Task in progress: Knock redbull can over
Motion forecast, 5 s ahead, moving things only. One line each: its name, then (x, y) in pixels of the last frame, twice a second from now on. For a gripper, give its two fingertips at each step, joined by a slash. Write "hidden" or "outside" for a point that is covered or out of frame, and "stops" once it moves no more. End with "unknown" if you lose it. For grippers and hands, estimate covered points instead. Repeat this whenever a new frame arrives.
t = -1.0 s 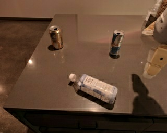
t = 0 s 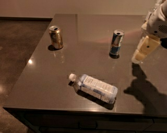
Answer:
blue and silver Red Bull can: (116, 43) (116, 43) (116, 43) (116, 43) (116, 43) (116, 43) (116, 43) (115, 43) (115, 43) (113, 46) (112, 49)
robot gripper with tan fingers: (135, 61)/(142, 28) (129, 54)/(141, 25) (123, 51)/(138, 26) (117, 50)/(132, 27) (111, 49)/(126, 28) (109, 47)/(118, 33) (109, 45)/(114, 35) (109, 43)/(112, 35) (110, 41)/(111, 35) (107, 45)/(108, 38) (104, 49)/(105, 42)

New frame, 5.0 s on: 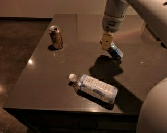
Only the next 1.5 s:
blue and silver Red Bull can: (112, 49) (111, 51) (110, 55) (110, 58)
robot gripper with tan fingers: (104, 49)/(105, 42) (103, 52)/(104, 44) (102, 57)/(104, 44) (102, 62)/(104, 44)

